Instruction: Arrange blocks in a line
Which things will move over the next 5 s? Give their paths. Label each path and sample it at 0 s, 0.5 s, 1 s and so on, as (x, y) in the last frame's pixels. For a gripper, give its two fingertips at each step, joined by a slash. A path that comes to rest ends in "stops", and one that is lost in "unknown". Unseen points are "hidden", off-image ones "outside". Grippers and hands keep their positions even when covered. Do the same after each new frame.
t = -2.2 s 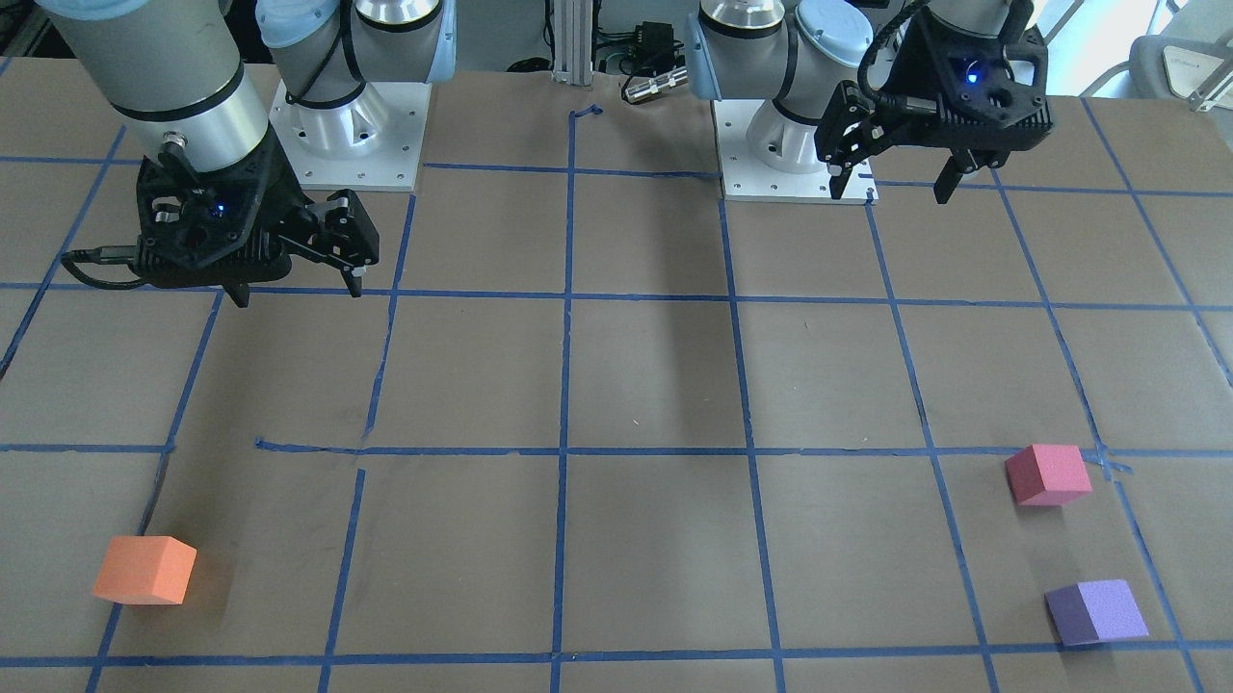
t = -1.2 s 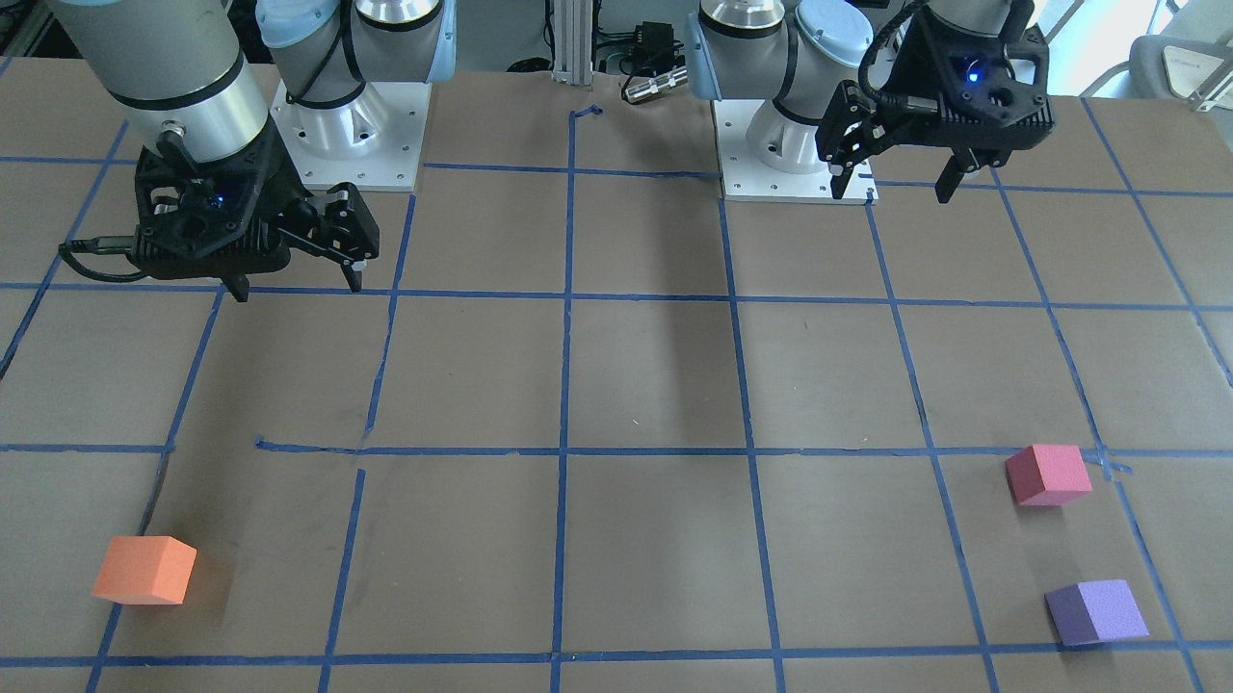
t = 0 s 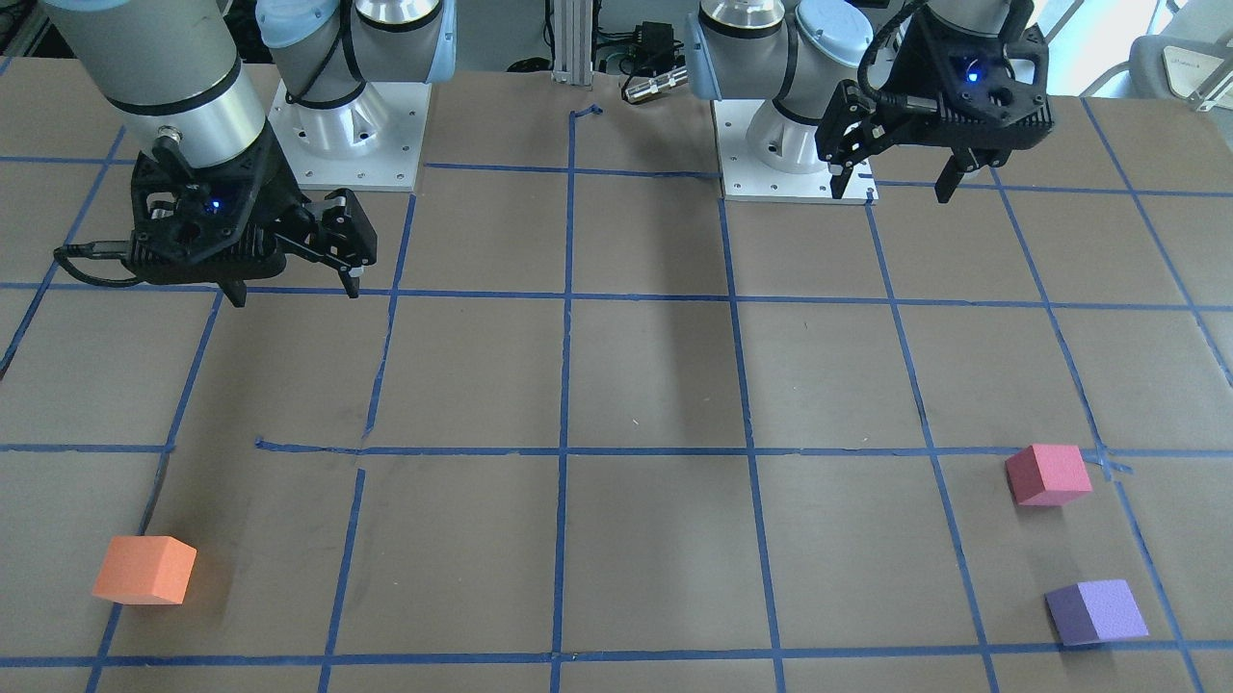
orange block: (146, 570) (146, 570) (146, 570) (146, 570) (146, 570) (146, 572) (146, 573) (215, 560) (321, 539) (426, 518) (492, 505)
robot's right gripper: (351, 290)/(247, 298) (323, 302)/(219, 307) (225, 328)/(119, 338) (117, 427)/(9, 442) (138, 515)/(44, 522) (157, 560)/(70, 563) (174, 570)/(93, 568) (162, 577)/(109, 576) (224, 564)/(168, 565) (428, 516)/(378, 512) (560, 483)/(514, 482)

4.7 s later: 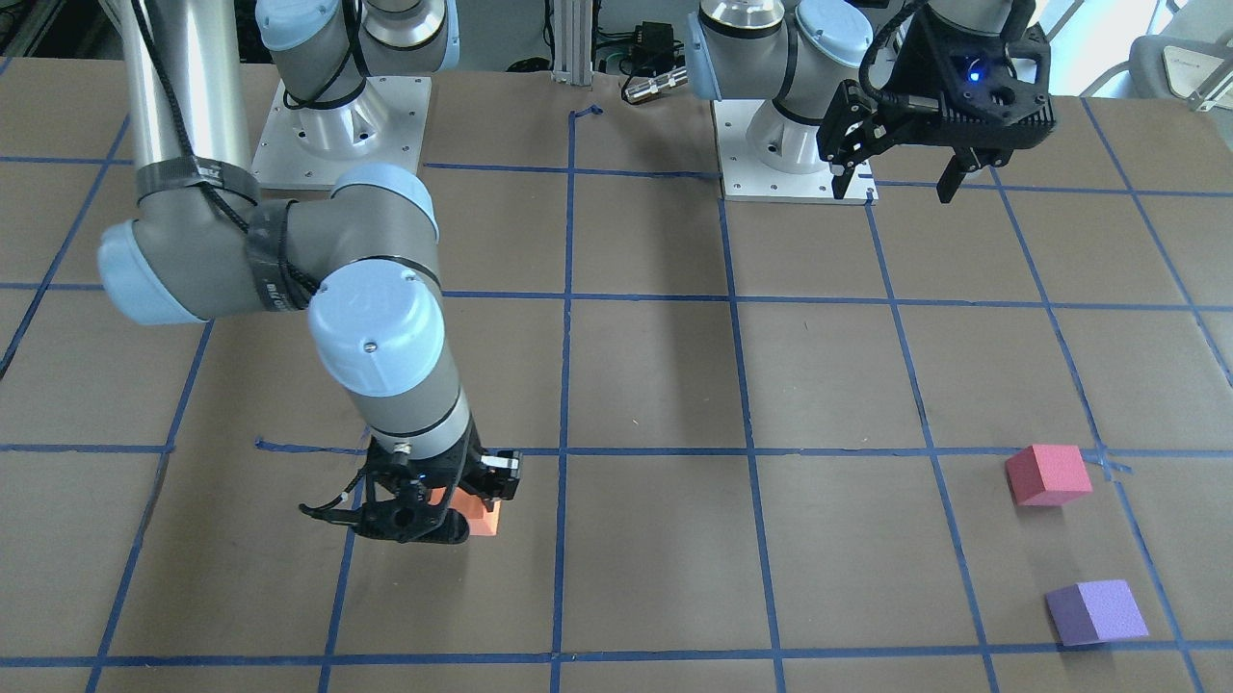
orange block: (468, 510) (507, 502) (547, 494) (586, 485) stops
robot's left gripper: (938, 195)/(842, 192) (938, 195)/(842, 192) (937, 195)/(842, 191) (936, 195)/(840, 191) (922, 198)/(828, 190) (919, 198)/(825, 190) (919, 197)/(825, 188) (920, 203)/(827, 196) (880, 305)/(788, 298) (739, 452)/(653, 441) (658, 503)/(580, 491)
robot's right gripper: (488, 499)/(439, 496) (584, 480)/(539, 480) (602, 480)/(559, 479) (605, 484)/(562, 483) (622, 482)/(550, 481) (578, 449)/(495, 446) (422, 396)/(324, 397) (335, 381)/(232, 376) (335, 367)/(232, 363) (341, 334)/(239, 330) (341, 324)/(240, 320)

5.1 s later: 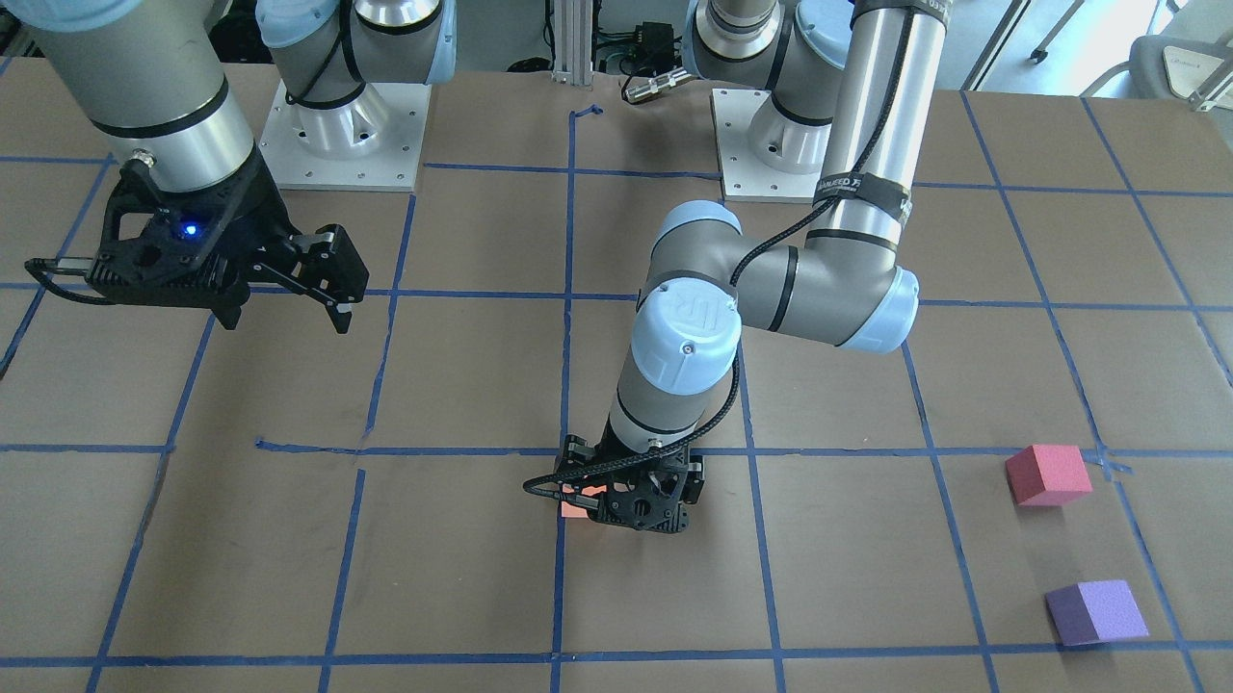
orange block: (588, 485) (588, 485) (592, 486) (597, 487) (689, 493) (784, 499) (879, 506) (967, 530) (1055, 556) (1064, 551) (1073, 545)
robot's left gripper: (649, 505)/(573, 493) (627, 499)/(553, 490) (615, 494)/(548, 493) (615, 497)/(575, 498) (740, 510)/(699, 514) (857, 521)/(817, 528) (918, 510)/(876, 516) (1012, 539)/(969, 543) (1082, 568)/(1040, 569) (1119, 556)/(1080, 556) (1107, 551)/(1068, 551)

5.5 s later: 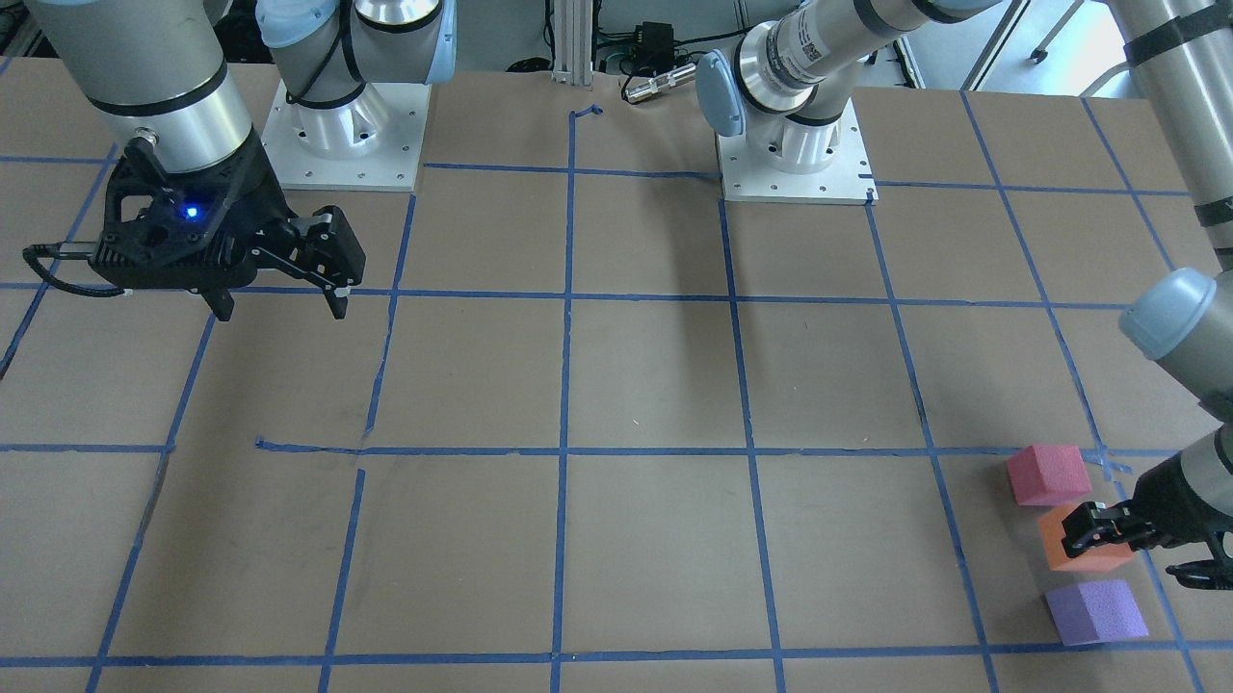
robot's left gripper: (1101, 552)/(1063, 551) (1094, 549)/(1057, 549) (1092, 549)/(1055, 549) (1094, 547)/(1057, 547) (1105, 547)/(1052, 547) (1134, 538)/(1063, 539) (1141, 461)/(1058, 455) (1028, 391)/(937, 384) (884, 339)/(792, 334) (870, 332)/(778, 327) (869, 330)/(777, 325)

